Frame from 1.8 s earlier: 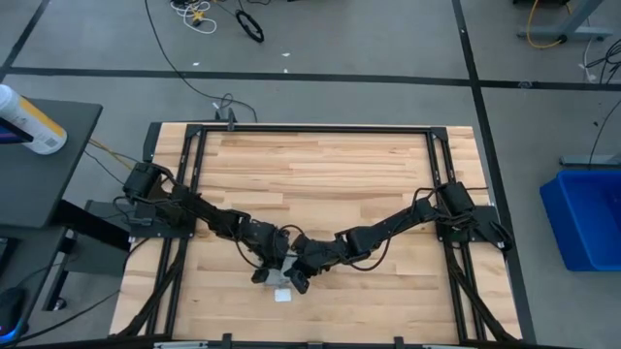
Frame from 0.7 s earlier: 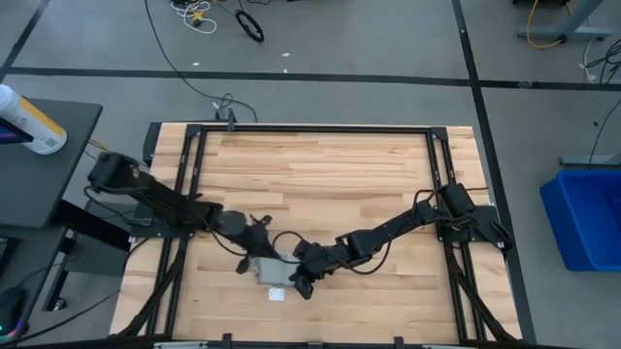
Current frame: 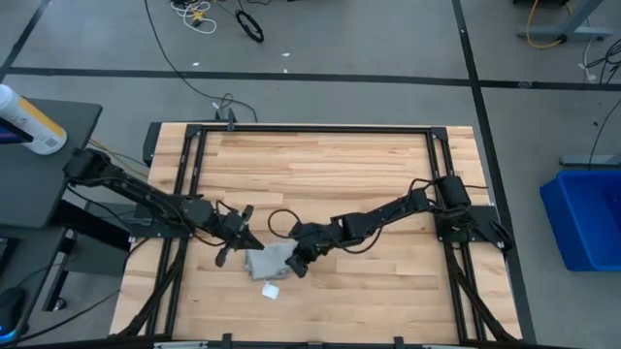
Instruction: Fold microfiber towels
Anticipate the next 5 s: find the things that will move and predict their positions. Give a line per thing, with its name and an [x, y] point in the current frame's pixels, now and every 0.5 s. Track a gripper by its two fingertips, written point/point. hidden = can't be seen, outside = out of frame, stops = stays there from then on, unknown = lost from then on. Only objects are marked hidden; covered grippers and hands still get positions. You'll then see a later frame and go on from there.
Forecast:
grey microfiber towel: [271, 261] [271, 260] [266, 262] [261, 264] [257, 267] [255, 267] [253, 267] [252, 265] [251, 262] [250, 259] [252, 256]
robot's left gripper: [264, 247]/[264, 247] [262, 263]/[262, 263] [261, 269]/[261, 269] [260, 268]/[260, 268] [261, 266]/[261, 266] [263, 265]/[263, 266] [263, 261]/[261, 266] [252, 258]/[250, 262] [246, 251]/[244, 256] [251, 243]/[251, 246] [246, 255]/[245, 257]
robot's right gripper: [286, 262]/[286, 262] [287, 261]/[287, 261] [280, 261]/[280, 261] [264, 269]/[265, 268] [253, 270]/[253, 270] [247, 275]/[247, 274] [249, 273]/[249, 272] [251, 275]/[251, 275] [251, 272]/[251, 271] [255, 260]/[255, 260] [258, 254]/[258, 253]

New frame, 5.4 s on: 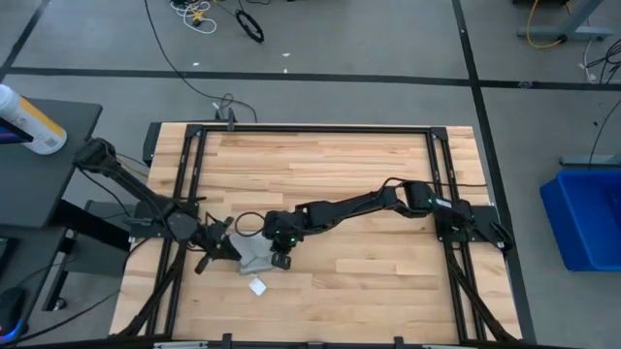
grey microfiber towel: [254, 253] [269, 242] [277, 236] [281, 232] stops
robot's left gripper: [242, 258]/[240, 260] [240, 258]/[239, 258] [242, 254]/[242, 254] [249, 239]/[249, 240] [244, 251]/[244, 252] [247, 235]/[249, 240] [250, 238]/[252, 243] [248, 243]/[251, 246] [240, 245]/[242, 250] [250, 237]/[251, 242] [255, 235]/[256, 240]
robot's right gripper: [271, 249]/[271, 248] [286, 237]/[286, 236] [299, 235]/[301, 231] [304, 214]/[309, 205] [322, 217]/[326, 210] [321, 218]/[324, 208] [321, 220]/[323, 211] [322, 227]/[323, 217] [323, 231]/[324, 220] [320, 217]/[322, 208] [320, 228]/[321, 223]

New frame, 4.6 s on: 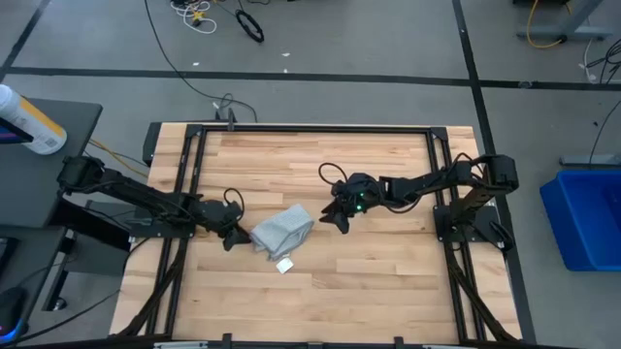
robot's left gripper: [250, 237]/[252, 242] [256, 236]/[256, 240] [257, 240]/[255, 245] [256, 232]/[257, 237] [256, 234]/[257, 239] [253, 241]/[255, 245] [263, 238]/[264, 242] [278, 237]/[280, 242] [292, 244]/[293, 250] [284, 244]/[285, 250] [274, 249]/[274, 255]
robot's right gripper: [319, 220]/[322, 212] [321, 229]/[322, 224] [313, 229]/[316, 223] [308, 222]/[312, 216] [308, 224]/[311, 217] [310, 225]/[312, 218] [307, 222]/[310, 215] [301, 226]/[304, 220] [293, 229]/[295, 224] [296, 225]/[296, 224] [311, 218]/[311, 218]

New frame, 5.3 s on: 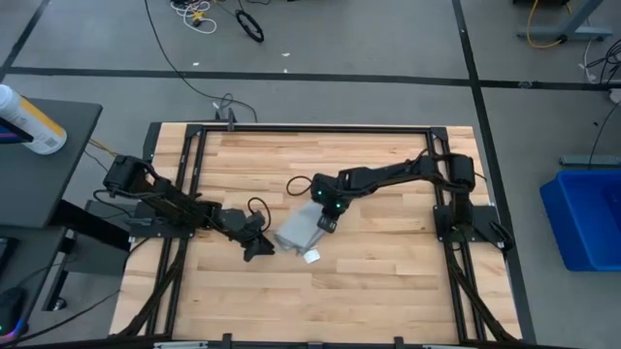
robot's left gripper: [273, 248]/[274, 253] [272, 248]/[273, 254] [265, 234]/[265, 241] stops
robot's right gripper: [325, 216]/[326, 215] [317, 212]/[324, 200] [307, 248]/[310, 237] [297, 242]/[302, 225] [292, 255]/[295, 238] [287, 253]/[291, 236] [286, 256]/[289, 240] [284, 237]/[284, 237] [305, 194]/[305, 193] [336, 164]/[336, 164] [356, 178]/[356, 178]

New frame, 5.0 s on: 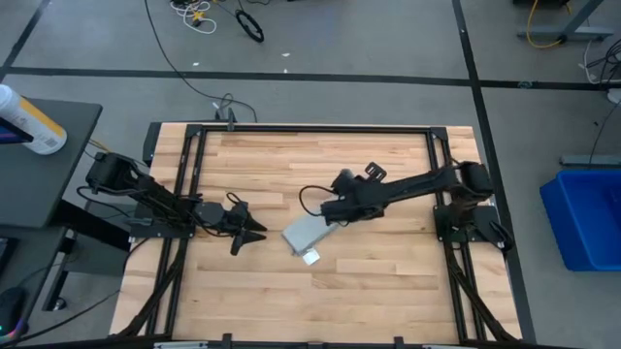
robot's right gripper: [356, 178]/[356, 178] [329, 205]/[329, 205] [314, 217]/[314, 216] [303, 232]/[303, 232] [300, 239]/[300, 239] [295, 245]/[299, 237] [293, 239]/[298, 230] [330, 208]/[339, 197] [342, 202]/[350, 193] [338, 215]/[345, 208] [331, 214]/[337, 208]

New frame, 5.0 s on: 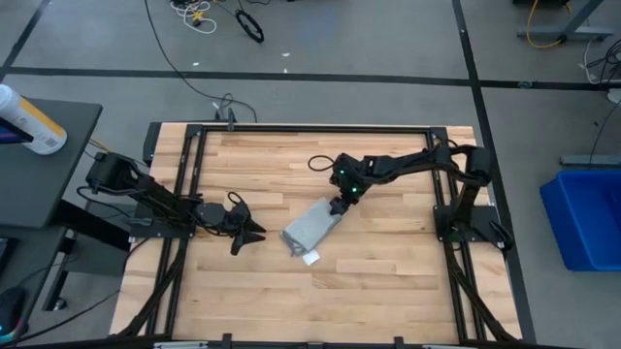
grey microfiber towel: [311, 228] [311, 228] [313, 224] [310, 226] [308, 231] [299, 239] [291, 244] [283, 247] [281, 248] [280, 248] [276, 251]
robot's left gripper: [266, 232]/[266, 239] [266, 232]/[266, 239] [266, 232]/[266, 238] [266, 231]/[266, 238] [266, 231]/[266, 238] [266, 231]/[266, 238] [267, 231]/[266, 238] [265, 232]/[265, 239] [265, 233]/[265, 238] [261, 246]/[261, 246] [260, 252]/[260, 252]
robot's right gripper: [331, 214]/[337, 208] [337, 210]/[337, 209] [337, 201]/[337, 201] [329, 206]/[329, 206] [319, 226]/[319, 226] [303, 242]/[303, 242] [293, 246]/[293, 246] [282, 249]/[282, 249] [278, 249]/[278, 249] [280, 250]/[280, 250] [271, 252]/[271, 252]

